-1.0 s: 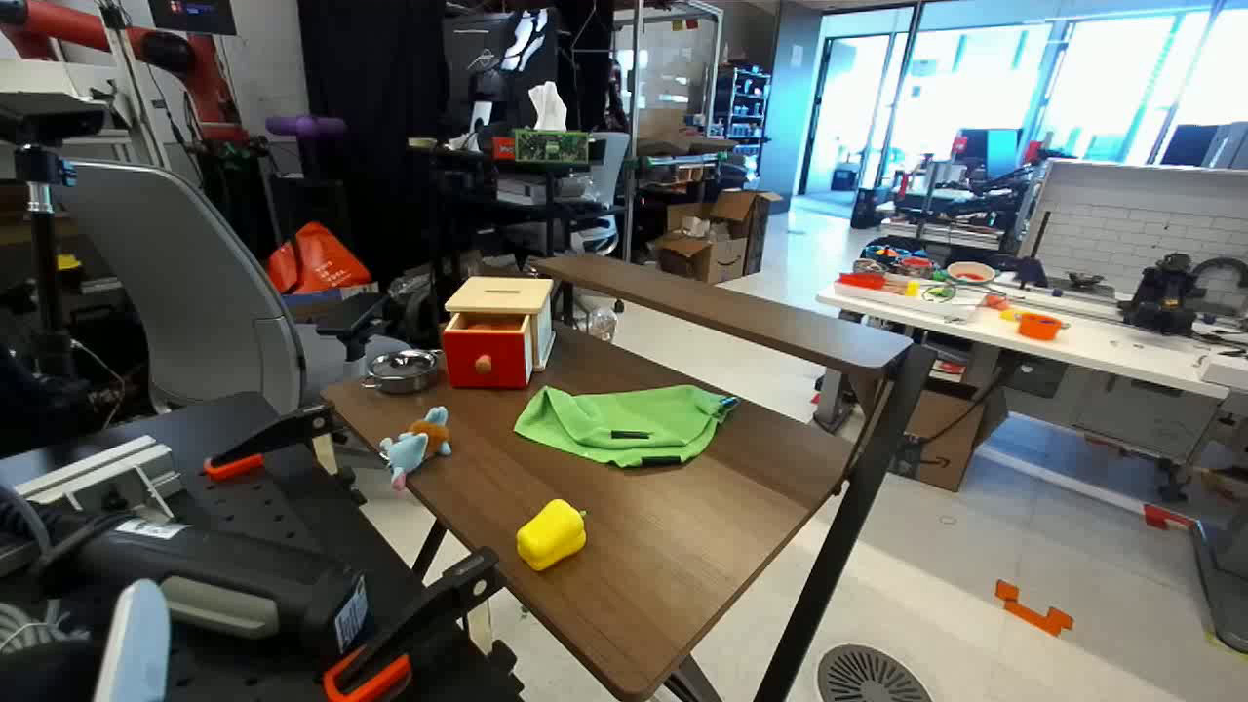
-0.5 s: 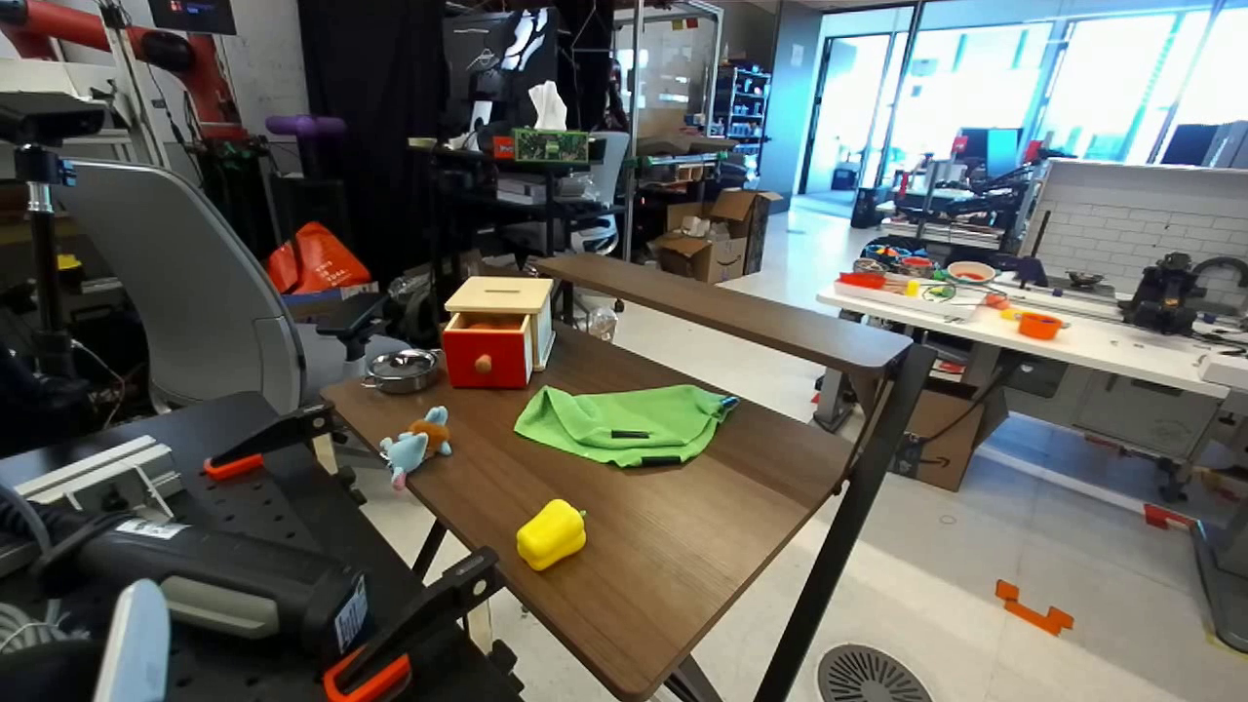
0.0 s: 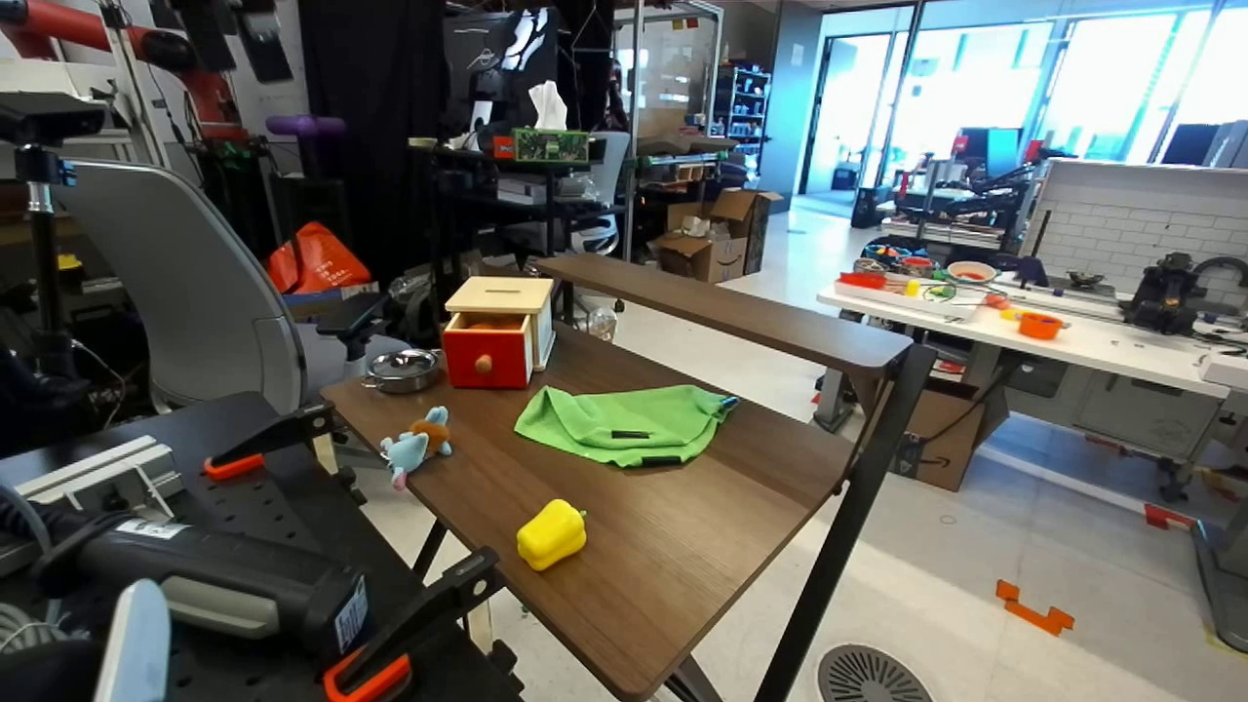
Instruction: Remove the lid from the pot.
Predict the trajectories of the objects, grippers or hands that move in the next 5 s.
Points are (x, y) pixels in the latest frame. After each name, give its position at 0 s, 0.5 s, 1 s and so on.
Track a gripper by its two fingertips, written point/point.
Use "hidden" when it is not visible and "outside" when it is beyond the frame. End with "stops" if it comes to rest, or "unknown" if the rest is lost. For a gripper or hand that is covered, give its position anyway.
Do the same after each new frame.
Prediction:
gripper: (279, 80)/(227, 72) (348, 227)/(291, 206) (387, 292)/(339, 268) (431, 358)/(391, 332) (418, 373)/(378, 348) (421, 359)/(381, 335) (424, 348)/(383, 324) (394, 335)/(345, 314) (398, 338)/(346, 323) (401, 343)/(348, 331) (408, 350)/(357, 337)

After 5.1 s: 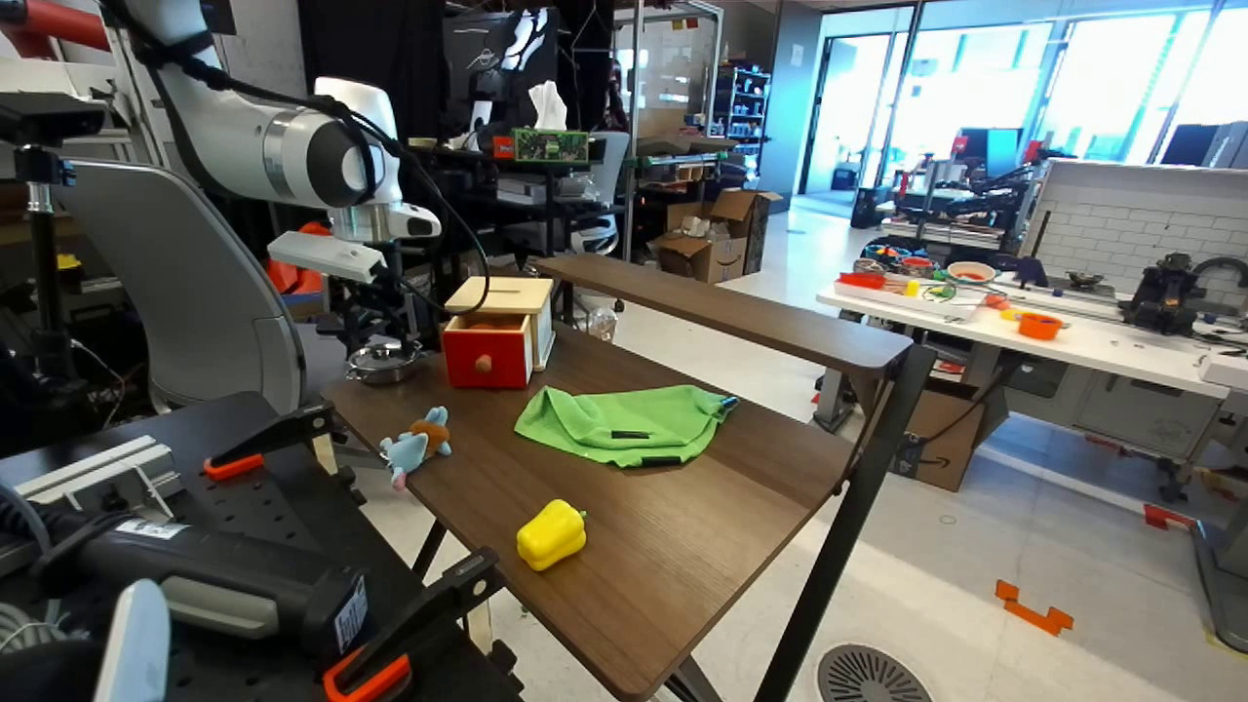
round steel lid: (384, 355) (386, 354) (390, 353) (391, 350) (388, 344) (383, 327) (447, 336) (487, 393) (504, 437) (504, 464) (505, 487)
gripper: (409, 350)/(358, 338) (405, 355)/(367, 346) (397, 354)/(383, 351) (400, 354)/(390, 351) (395, 345)/(385, 343) (385, 324)/(373, 322) (447, 335)/(436, 332) (508, 384)/(496, 379) (503, 462)/(492, 456) (508, 488)/(492, 477) (532, 452)/(488, 427)

